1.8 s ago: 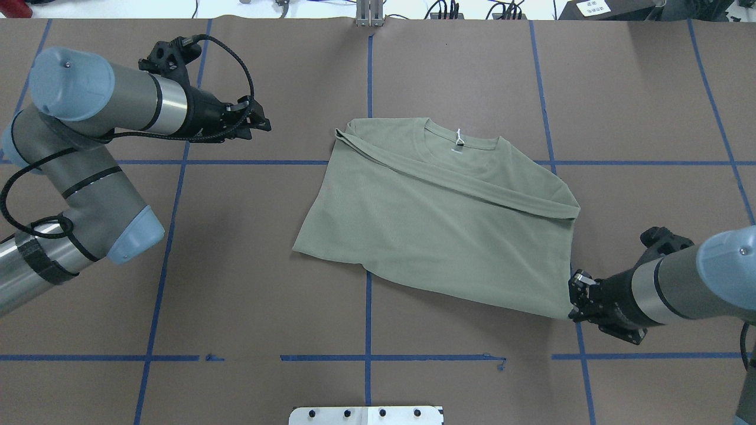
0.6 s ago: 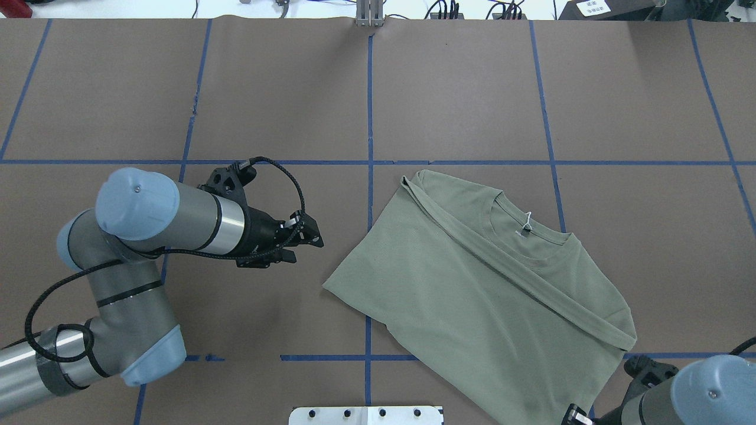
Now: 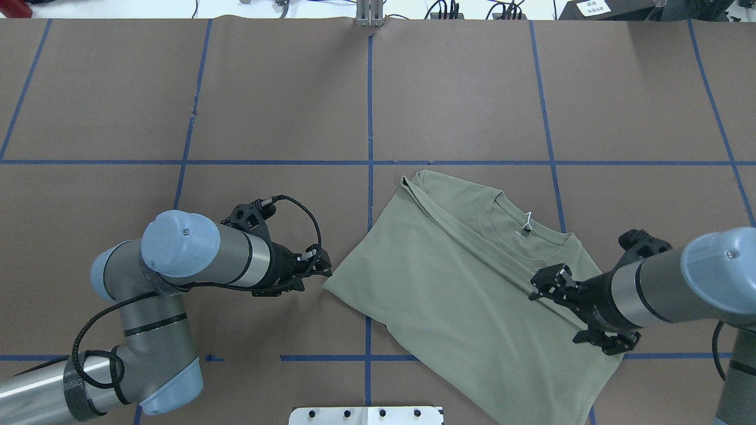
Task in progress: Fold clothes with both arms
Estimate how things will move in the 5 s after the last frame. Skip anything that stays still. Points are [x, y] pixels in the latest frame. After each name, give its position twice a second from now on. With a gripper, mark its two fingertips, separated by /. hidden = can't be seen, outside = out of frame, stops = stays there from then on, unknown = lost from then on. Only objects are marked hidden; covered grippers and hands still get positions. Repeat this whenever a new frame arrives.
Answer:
olive green shirt: [487, 295] [487, 295] [487, 295] [487, 295] [482, 291] [460, 281] [428, 259] [402, 231] [375, 202] stops
robot's left gripper: [304, 285]/[329, 272] [312, 288]/[336, 276] [317, 288]/[338, 278] [322, 286]/[339, 277] [327, 275]/[328, 274] [303, 236]/[304, 236] [272, 171]/[273, 171] [291, 95]/[292, 95] [299, 83]/[300, 83] [293, 79]/[302, 77] [273, 94]/[293, 89]
robot's right gripper: [533, 300]/[574, 340] [522, 253]/[560, 289] [524, 249]/[561, 285] [524, 248]/[562, 285] [524, 249]/[561, 285] [522, 249]/[560, 285] [523, 246]/[560, 282] [515, 234]/[551, 270] [490, 218]/[525, 253] [460, 214]/[495, 249] [430, 254]/[473, 276]

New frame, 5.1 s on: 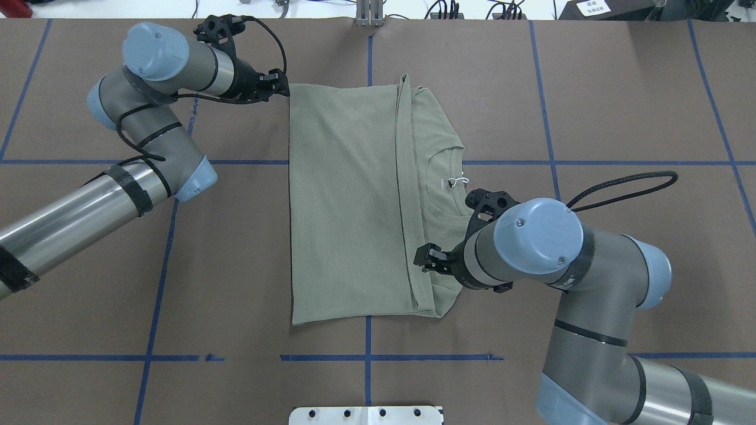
olive green shirt: [374, 201] [374, 201] [374, 201] [374, 201] [374, 201] [374, 201] [374, 201] [382, 207] stops
robot's left gripper: [269, 98]/[288, 93] [252, 113]/[271, 108] [245, 122]/[264, 116] [237, 132]/[256, 125] [237, 132]/[257, 125] [238, 132]/[257, 125] [239, 132]/[259, 124] [245, 132]/[264, 123] stops
robot's right gripper: [426, 267]/[471, 282] [417, 293]/[462, 283] [419, 301]/[442, 284] [413, 310]/[431, 294] [411, 312]/[429, 295] [417, 309]/[423, 303] [429, 290]/[430, 290] [468, 309]/[469, 308] [474, 313]/[475, 313] [460, 305]/[494, 289] [445, 286]/[488, 266]

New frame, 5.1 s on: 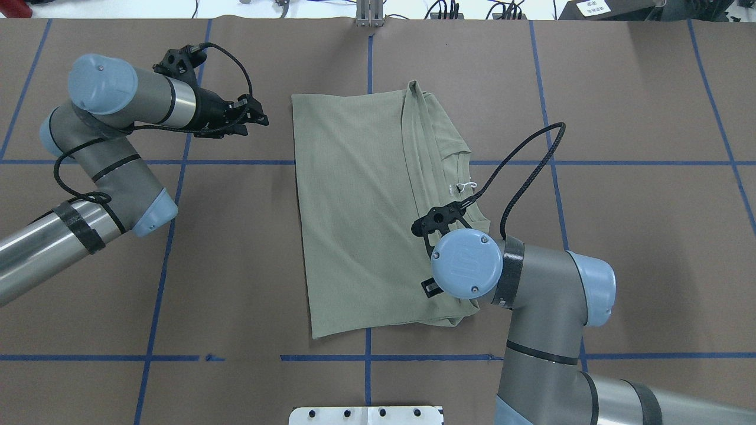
robot's right gripper: [443, 285]/[484, 264] [433, 282]/[470, 263] [444, 280]/[456, 274] [456, 271]/[456, 271] [474, 286]/[474, 286] [467, 290]/[478, 287] [444, 283]/[492, 287] [441, 272]/[481, 299] [447, 272]/[482, 303] [450, 280]/[482, 313] [445, 290]/[475, 320]

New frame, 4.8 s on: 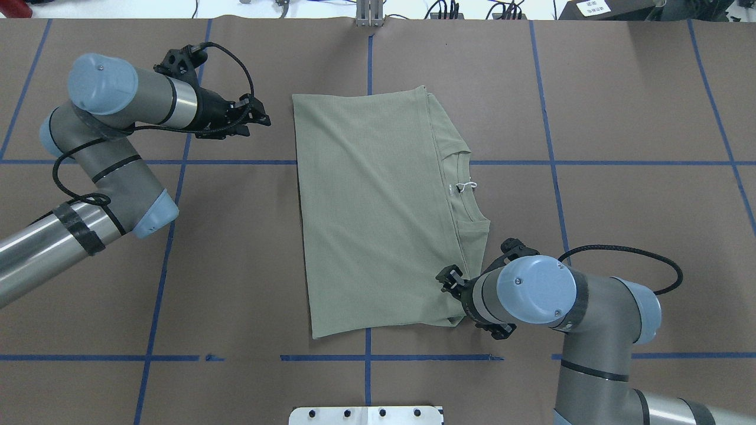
olive green shirt: [386, 211] [386, 211] [386, 211] [386, 211] [387, 219] [389, 226] stops
robot's left gripper: [250, 132]/[269, 122] [250, 132]/[269, 123] [250, 132]/[269, 123] [252, 133]/[271, 123] [271, 166]/[290, 153] [278, 239]/[299, 224] [278, 286]/[304, 270] [287, 319]/[314, 305] [295, 345]/[319, 333] [303, 347]/[315, 342] [310, 345]/[311, 344]
robot's right gripper: [446, 289]/[477, 321] [445, 285]/[471, 312] [450, 288]/[465, 303] [454, 295]/[457, 298] [453, 310]/[455, 312] [452, 327]/[455, 330] stops

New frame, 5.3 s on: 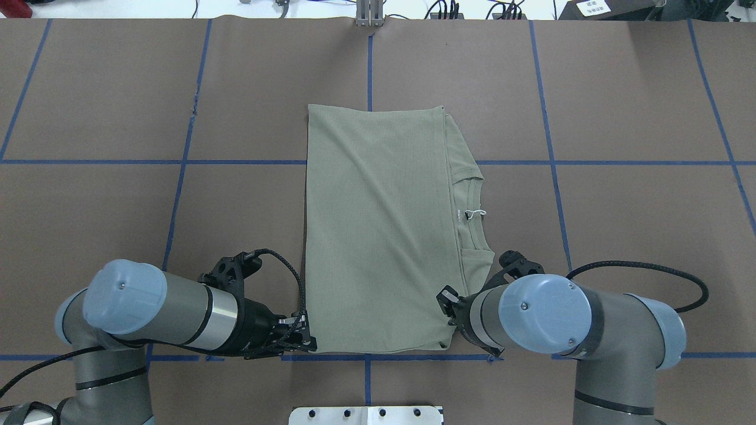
olive green shirt: [391, 231] [389, 192] [391, 178] [388, 172] [387, 165] [387, 158] stops
robot's left gripper: [313, 343]/[314, 343] [305, 245]/[307, 244] [302, 164]/[303, 163] [310, 125]/[311, 124] [303, 104]/[304, 104] [276, 88]/[296, 79] [230, 93]/[254, 89] [106, 72]/[129, 80] outside outside outside
robot's right gripper: [452, 321]/[455, 324] [458, 254]/[460, 257] [453, 165]/[455, 168] [435, 127]/[437, 130] [435, 115]/[438, 117] [462, 76]/[484, 87] [543, 59]/[582, 70] [654, 83]/[697, 85] [728, 105]/outside outside outside

